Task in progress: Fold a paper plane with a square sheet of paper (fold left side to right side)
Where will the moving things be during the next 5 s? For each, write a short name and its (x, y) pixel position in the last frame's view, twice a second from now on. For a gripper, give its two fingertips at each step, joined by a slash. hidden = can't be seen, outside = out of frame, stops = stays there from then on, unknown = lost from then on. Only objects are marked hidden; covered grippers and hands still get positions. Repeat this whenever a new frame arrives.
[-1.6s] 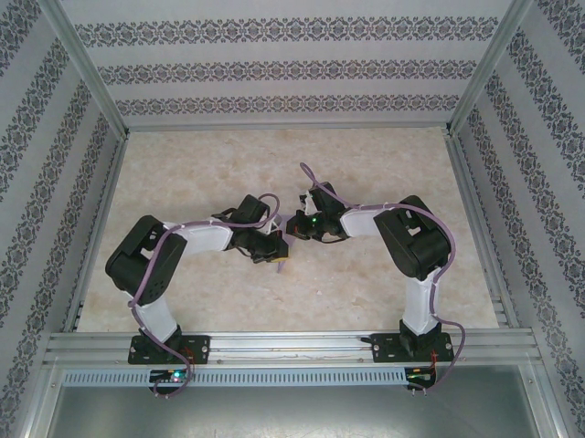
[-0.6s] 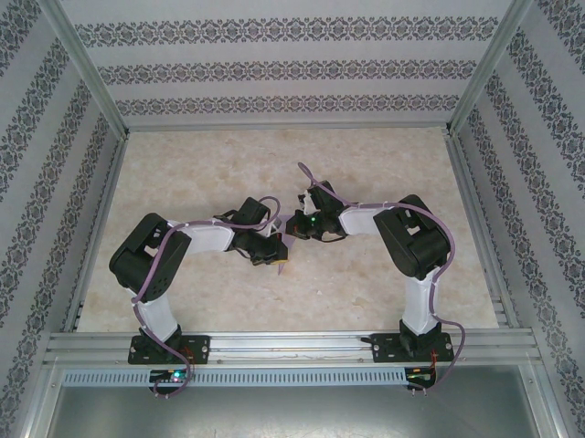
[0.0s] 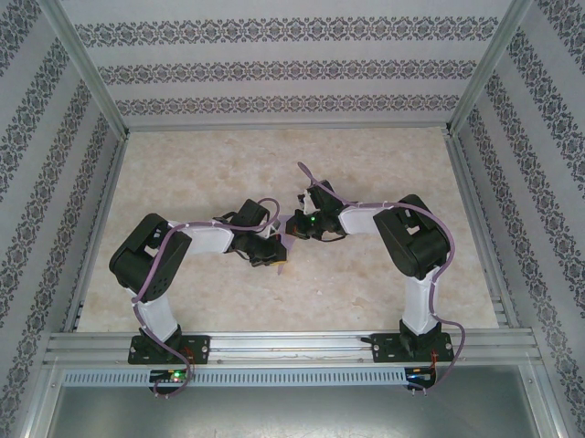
robot's left gripper: (286, 261)/(286, 261) (286, 262)/(286, 262) (286, 262)/(286, 262) (286, 262)/(286, 262) (286, 262)/(286, 262) (286, 260)/(287, 259) (296, 241)/(296, 241) (297, 243)/(298, 243) (299, 250)/(299, 250) (293, 260)/(294, 260) (291, 261)/(292, 261)
robot's right gripper: (286, 233)/(286, 233) (290, 228)/(290, 228) (284, 242)/(284, 242) (285, 244)/(285, 244) (295, 224)/(295, 224) stops

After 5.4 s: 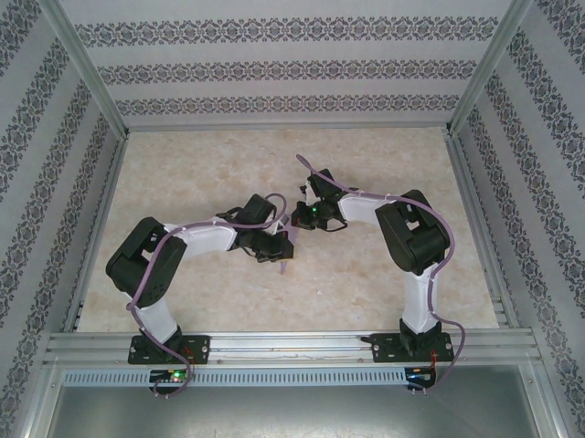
robot's left gripper: (293, 258)/(294, 258) (294, 262)/(294, 262) (291, 267)/(292, 267) (290, 269)/(290, 269) (288, 272)/(289, 272) (292, 264)/(292, 264) (290, 246)/(291, 246) (287, 252)/(287, 252) (287, 251)/(287, 251) (295, 239)/(295, 239) (294, 245)/(295, 245)

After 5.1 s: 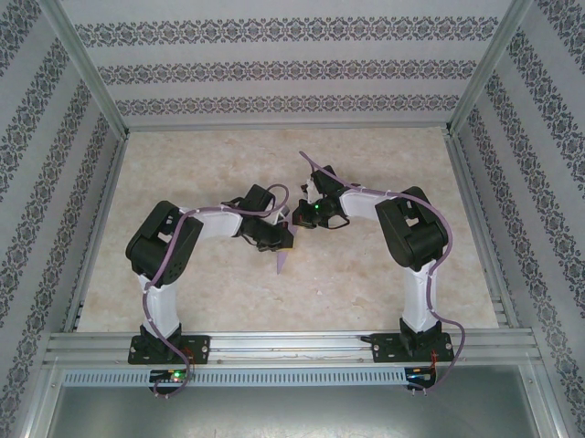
robot's left gripper: (293, 248)/(293, 248) (287, 261)/(287, 261) (281, 272)/(282, 272) (281, 268)/(282, 268) (291, 250)/(291, 250) (289, 251)/(290, 251) (291, 249)/(291, 249) (299, 239)/(299, 239) (293, 247)/(293, 247) (281, 264)/(281, 264) (272, 273)/(273, 273)
robot's right gripper: (294, 225)/(294, 225) (294, 225)/(294, 225) (295, 225)/(295, 225) (295, 225)/(295, 225) (294, 224)/(294, 224) (298, 217)/(298, 217) stops

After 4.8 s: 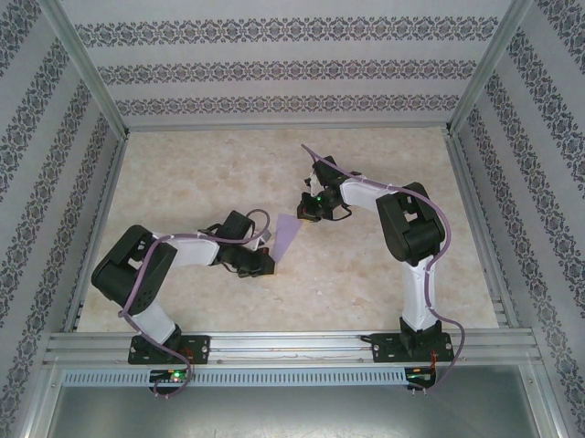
robot's left gripper: (275, 273)/(275, 273) (265, 249)/(269, 249) (225, 221)/(245, 224) (202, 220)/(234, 225) (197, 224)/(229, 228) (197, 226)/(229, 229) (196, 228)/(228, 231) (196, 227)/(228, 231) (197, 228)/(229, 230) (227, 228)/(247, 224) (257, 228)/(265, 224)
robot's right gripper: (301, 218)/(301, 218) (299, 190)/(305, 190) (296, 206)/(317, 207) (298, 208)/(325, 213) (279, 214)/(301, 215) (278, 221)/(295, 222) (279, 229)/(291, 230) (288, 234)/(291, 234) (299, 226)/(299, 226) (291, 231)/(291, 231) (286, 232)/(286, 232)

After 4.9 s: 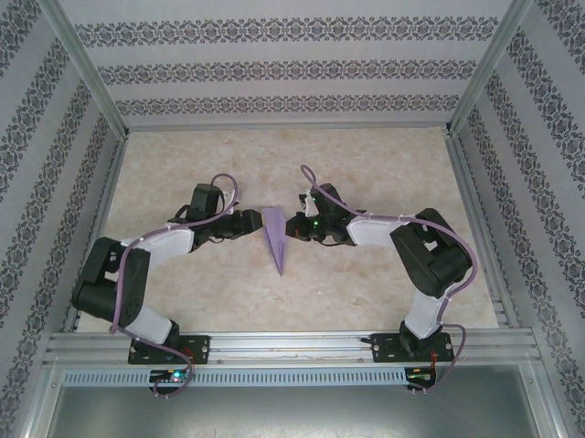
purple paper: (275, 233) (277, 236) (277, 237) (285, 233) (295, 228) (301, 225) stops
robot's left gripper: (254, 226)/(263, 223) (261, 232)/(266, 228) (267, 229)/(267, 229) (269, 220)/(269, 220) (285, 214)/(285, 214) (289, 215)/(289, 215) stops
robot's right gripper: (286, 231)/(286, 231) (286, 235)/(286, 235) (286, 235)/(286, 235) (296, 222)/(312, 227) (321, 219)/(341, 223) (297, 235)/(315, 237) (294, 230)/(310, 231) (291, 233)/(307, 233) (295, 233)/(306, 233) (299, 235)/(307, 235) (298, 237)/(304, 236)

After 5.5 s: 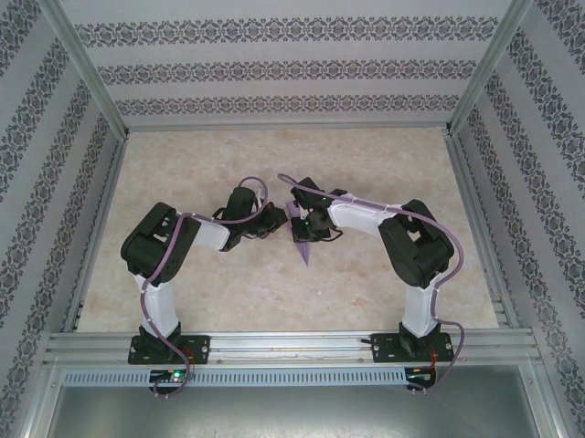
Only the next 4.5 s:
purple paper: (301, 228) (302, 226) (311, 200) (315, 199) (315, 201) (313, 201) (315, 202) stops
robot's left gripper: (288, 218)/(288, 218) (278, 221)/(284, 216) (228, 210)/(245, 207) (199, 216)/(226, 215) (199, 217)/(226, 216) (197, 218)/(225, 217) (196, 212)/(225, 211) (185, 207)/(216, 202) (153, 209)/(187, 203) (167, 213)/(198, 210)
robot's right gripper: (298, 239)/(302, 239) (302, 237)/(302, 237) (316, 205)/(316, 205) (317, 210)/(317, 210) (314, 211)/(319, 211) (309, 212)/(321, 213) (310, 213)/(325, 214) (317, 206)/(341, 206) (382, 206)/(416, 210) (378, 202)/(410, 202)

